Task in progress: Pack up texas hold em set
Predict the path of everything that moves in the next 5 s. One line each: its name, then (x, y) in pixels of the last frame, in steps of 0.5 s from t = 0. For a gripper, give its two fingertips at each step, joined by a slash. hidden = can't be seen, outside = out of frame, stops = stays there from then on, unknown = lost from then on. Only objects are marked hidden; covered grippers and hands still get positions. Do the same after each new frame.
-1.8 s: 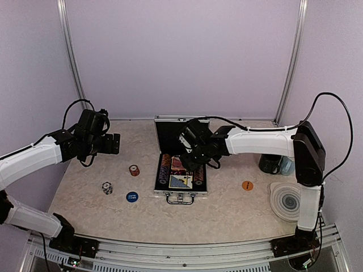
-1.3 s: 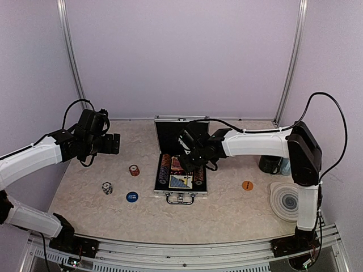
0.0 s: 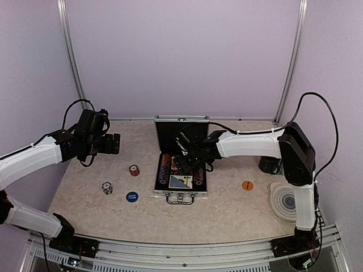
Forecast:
robot's right gripper: (178, 167)/(194, 160) (178, 172)/(192, 161) (178, 177)/(187, 166) (179, 178)/(187, 168) (179, 174)/(187, 166) (185, 170)/(193, 163) (186, 169)/(194, 162) (184, 170)/(196, 160) (183, 164)/(199, 150) (188, 177)/(206, 160) (197, 191)/(214, 175)

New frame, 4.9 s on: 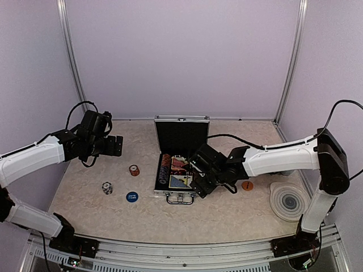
robot's left gripper: (98, 142)/(121, 144) (99, 142)/(121, 144) (99, 142)/(121, 145) (99, 143)/(122, 146) (99, 143)/(122, 146) (100, 144)/(123, 147) (111, 158)/(132, 164) (121, 160)/(141, 167) (127, 165)/(145, 171) (126, 170)/(143, 175) (128, 171)/(143, 175)
robot's right gripper: (196, 188)/(213, 171) (195, 194)/(211, 177) (200, 197)/(216, 180) (206, 196)/(223, 180) (208, 190)/(225, 175) (209, 187)/(226, 172) (211, 174)/(231, 160) stops

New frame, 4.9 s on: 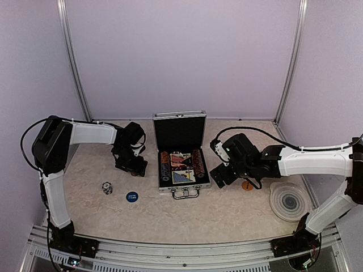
stack of red poker chips: (134, 170) (134, 170) (134, 170) (135, 170) (139, 171) hidden hidden hidden (171, 184) (171, 185) (173, 187)
robot's left gripper: (128, 171)/(143, 176) (130, 171)/(142, 174) (132, 171)/(139, 174) (132, 172)/(139, 174) (134, 170)/(141, 172) (149, 173)/(156, 177) (160, 178)/(167, 184) (165, 181)/(171, 187) (168, 180)/(174, 186) (169, 182)/(175, 188) (170, 185)/(177, 191)
robot's right gripper: (212, 175)/(231, 161) (212, 175)/(231, 161) (212, 175)/(231, 161) (212, 175)/(231, 161) (211, 176)/(229, 162) (193, 174)/(211, 167) (187, 166)/(199, 169) (181, 168)/(187, 177) (175, 174)/(180, 184) (172, 174)/(175, 185) (170, 177)/(173, 187)

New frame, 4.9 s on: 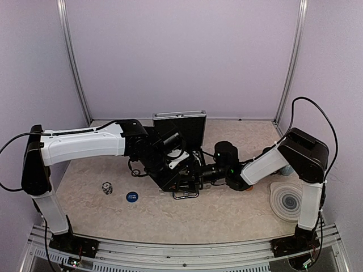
stack of red poker chips: (172, 187) (173, 190) (174, 193) (178, 178) hidden hidden hidden hidden hidden (165, 181) (166, 180)
robot's left gripper: (170, 184)/(177, 191) (171, 187)/(177, 193) (170, 189)/(176, 195) (162, 168)/(179, 183) (127, 145)/(147, 148) (116, 154)/(136, 154) (115, 161)/(134, 160) stops
robot's right gripper: (170, 177)/(173, 187) (168, 181)/(170, 187) (169, 186)/(170, 189) (176, 178)/(178, 180) (185, 166)/(189, 164) (179, 160)/(182, 155) (165, 170)/(166, 163) (163, 179)/(163, 172) (164, 184)/(164, 177) (163, 186)/(163, 169) (165, 182)/(166, 164)

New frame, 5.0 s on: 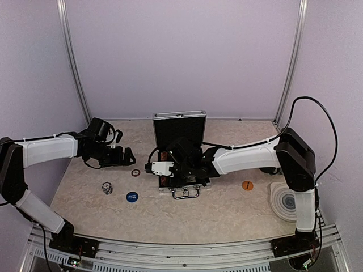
single red poker chip: (136, 173) (136, 173) (136, 173) (136, 173) (136, 173) (136, 173) (136, 174) (140, 182) (140, 182) (140, 182) hidden
robot's left gripper: (117, 163)/(135, 161) (119, 167)/(137, 165) (120, 171)/(139, 173) (130, 167)/(146, 172) (131, 172)/(144, 176) (131, 171)/(143, 175) (133, 171)/(139, 173) (134, 172)/(142, 174) (138, 177)/(148, 181) (136, 182)/(147, 186) (136, 181)/(148, 186)
robot's right gripper: (165, 182)/(166, 164) (164, 181)/(167, 160) (171, 174)/(180, 152) (186, 175)/(197, 154) (188, 172)/(201, 151) (189, 172)/(201, 152) (188, 174)/(201, 153) (188, 174)/(201, 153) (186, 173)/(198, 153) (186, 174)/(198, 154) (186, 176)/(198, 156)

